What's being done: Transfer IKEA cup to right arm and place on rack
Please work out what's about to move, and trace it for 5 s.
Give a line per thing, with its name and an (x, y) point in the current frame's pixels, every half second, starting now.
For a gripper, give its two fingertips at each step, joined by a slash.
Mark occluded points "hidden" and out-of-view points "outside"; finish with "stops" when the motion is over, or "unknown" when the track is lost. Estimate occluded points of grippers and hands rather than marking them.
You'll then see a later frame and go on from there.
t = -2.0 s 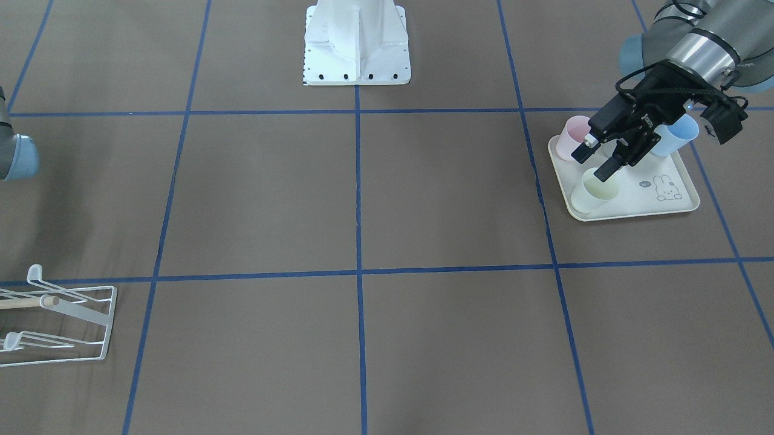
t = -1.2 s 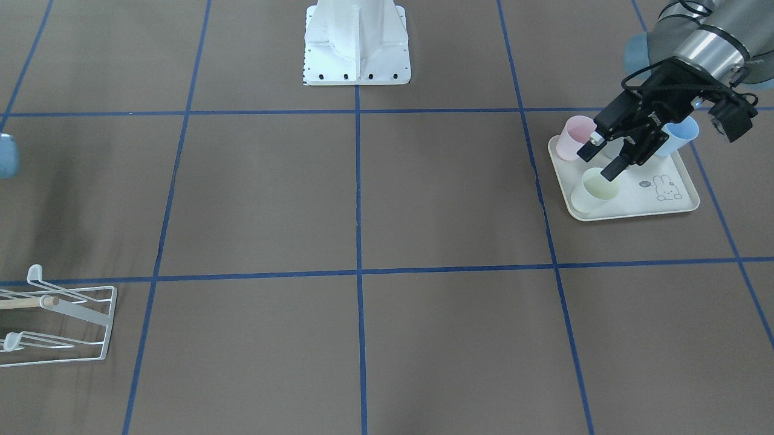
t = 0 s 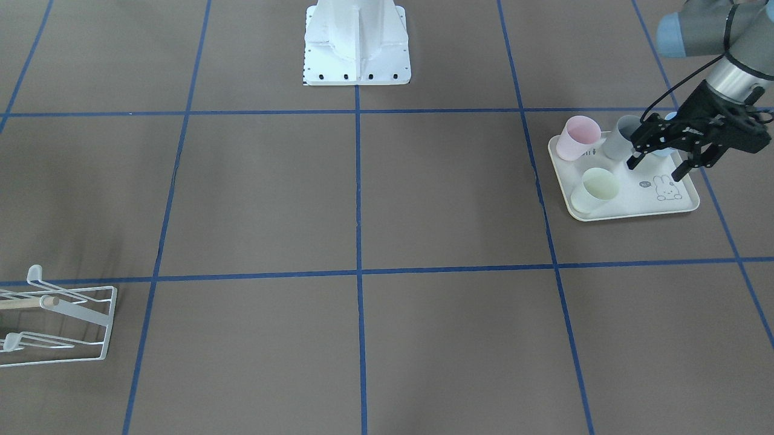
pale greenish-white cup: (595, 191) (595, 191) (595, 191) (602, 190) (620, 188) (616, 188) (566, 193) (517, 198) (485, 183) (453, 167) (422, 152)
robot's left gripper: (672, 178)/(629, 167) (638, 181)/(599, 170) (630, 191)/(596, 182) (613, 189)/(610, 188) (632, 178)/(631, 178) (656, 190)/(655, 191) (586, 200)/(585, 200) (527, 190)/(526, 190) (501, 175)/(501, 175) (471, 154)/(472, 154) (410, 151)/(411, 151)
robot's right gripper: outside (17, 205)/outside (23, 201)/outside (24, 201)/outside (28, 196)/outside (90, 191)/(59, 216) (181, 200)/(151, 221) (272, 166)/(253, 193) (312, 141)/(296, 172) (336, 120)/(323, 156) (346, 115)/(334, 152)

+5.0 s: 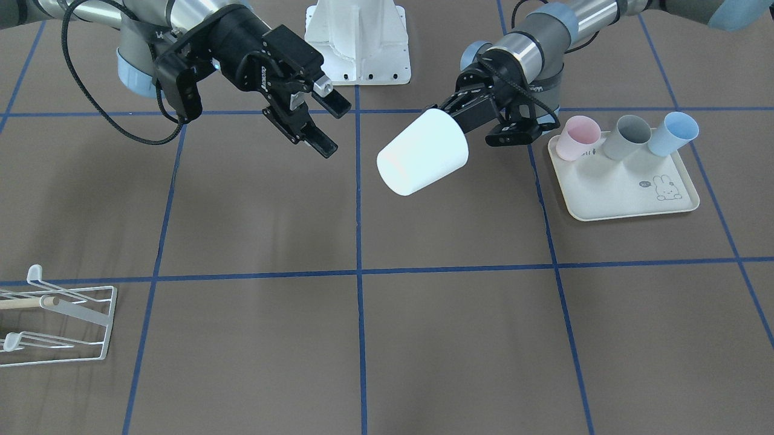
pale greenish-white cup: (423, 152) (405, 147) (386, 141) (368, 136) (361, 131) (354, 125) (351, 121) (351, 119) (345, 119) (320, 128) (227, 163)
robot's left gripper: (413, 151)/(414, 151) (392, 154)/(392, 154) (377, 148)/(378, 148) (363, 136)/(363, 136) (352, 127)/(353, 127) (349, 124)/(350, 124) (347, 122)/(347, 122) (346, 121)/(347, 120) (344, 114)/(350, 113) (345, 108)/(378, 98) (367, 101)/(394, 80)
robot's right gripper: (346, 115)/(333, 152) (351, 120)/(337, 155) (352, 122)/(338, 156) (352, 123)/(337, 157) (352, 125)/(338, 158) (352, 125)/(338, 158) (353, 124)/(339, 158) (357, 132)/(345, 157) (356, 133)/(344, 158) (330, 141)/(321, 169) (244, 180)/(234, 206)

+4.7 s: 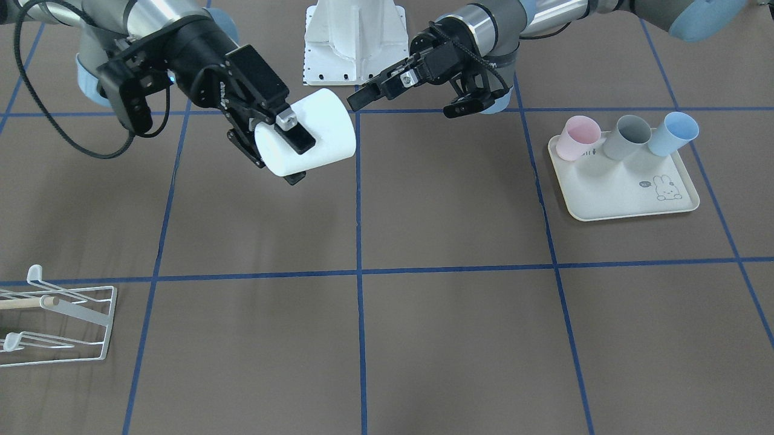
pale greenish-white cup: (306, 133) (186, 178) (100, 209) (44, 226) (0, 242) (1, 258) (1, 273) (2, 278) (4, 282) (8, 285) (12, 288)
robot's left gripper: (352, 106)/(383, 93) (375, 103)/(397, 78) (422, 114)/(429, 84) (482, 116)/(472, 92) (578, 125)/(557, 107) (593, 125)/(571, 108) stops
robot's right gripper: (309, 150)/(300, 178) (203, 196)/(190, 220) (62, 230)/(35, 245) outside outside outside outside outside outside outside outside

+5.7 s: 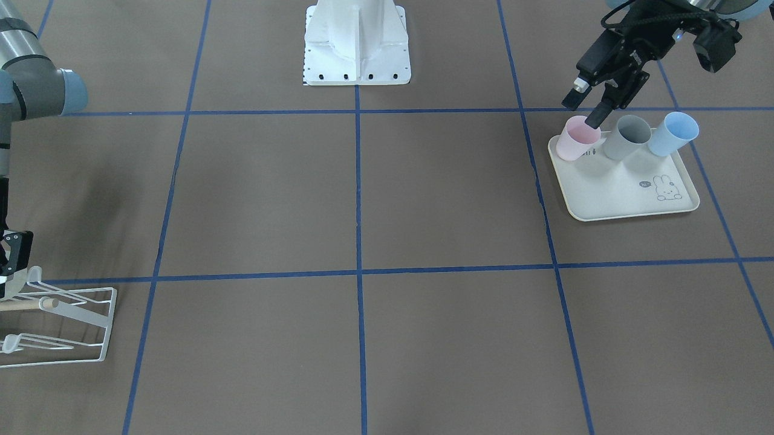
robot's left gripper: (588, 127)/(567, 110) (587, 126)/(565, 109) (593, 124)/(569, 106) (689, 125)/(650, 111) (731, 117)/(684, 105) (741, 131)/(696, 120) (745, 136)/(701, 126) (745, 137)/(702, 129) (741, 137)/(699, 129) (729, 138)/(688, 128) (712, 137)/(680, 128)
robot's right gripper: outside outside outside (5, 266)/outside (57, 226)/(8, 241) (115, 181)/(86, 201) (135, 171)/(108, 193) (137, 172)/(110, 193) (149, 171)/(121, 192) stops

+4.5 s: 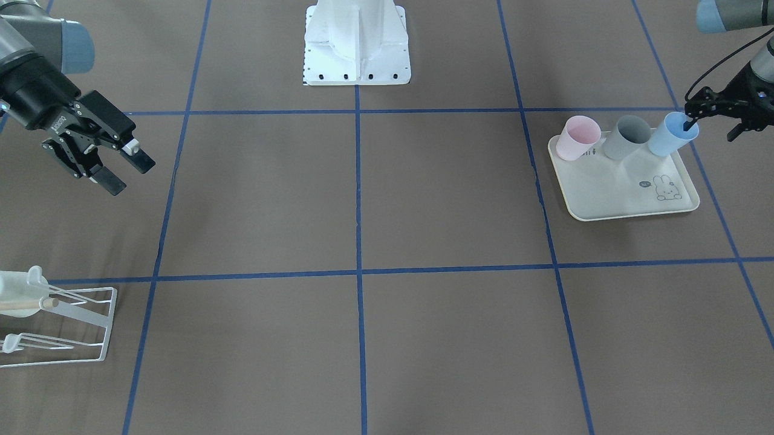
light blue cup: (672, 134) (671, 134) (670, 133) (679, 135) (689, 136) (726, 149) (740, 155) (723, 152) (707, 149) (637, 146) (557, 142)
robot's left gripper: (728, 138)/(687, 128) (710, 137)/(680, 128) (693, 136)/(679, 132) (688, 135)/(683, 133) (703, 135)/(702, 135) (762, 145)/(761, 145) outside (767, 138)/(767, 138) (716, 143)/(717, 143) (610, 147)/(610, 146) (525, 132)/(527, 132)
robot's right gripper: (152, 170)/(124, 190) (151, 169)/(123, 189) (151, 167)/(123, 188) (153, 166)/(125, 188) (154, 164)/(126, 186) (177, 157)/(150, 181) (248, 148)/(224, 173) (304, 137)/(284, 164) (321, 135)/(303, 162) (343, 129)/(327, 157) (364, 116)/(351, 148)

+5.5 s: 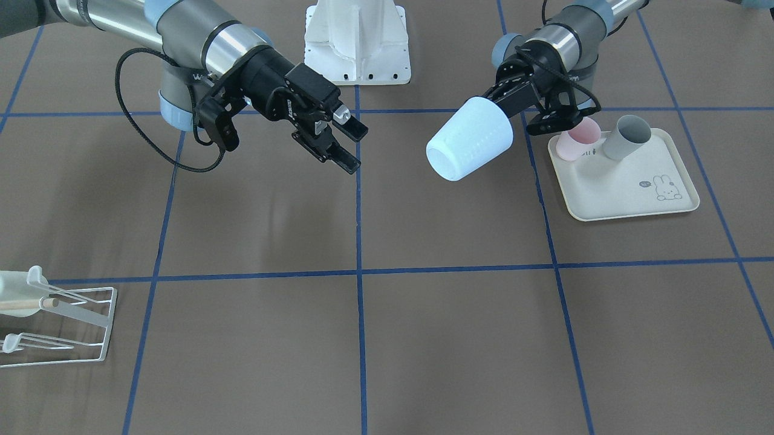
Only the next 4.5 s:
light blue cup: (470, 138) (439, 138) (408, 138) (379, 137) (375, 132) (369, 127) (352, 137) (335, 147) (294, 182) (218, 255)
robot's left gripper: (459, 138)/(460, 138) (421, 151)/(421, 151) (395, 148)/(396, 148) (376, 138)/(377, 137) (370, 132)/(371, 132) (367, 127)/(368, 127) (363, 124)/(368, 121) (363, 115)/(388, 99) (387, 108)/(405, 82) (456, 107)/(459, 78)
robot's right gripper: (363, 137)/(356, 168) (368, 137)/(358, 169) (373, 134)/(361, 167) (376, 131)/(364, 165) (377, 130)/(365, 163) (377, 130)/(365, 163) (376, 141)/(368, 164) (363, 150)/(355, 174) (299, 198)/(294, 219) (224, 278)/(210, 293)

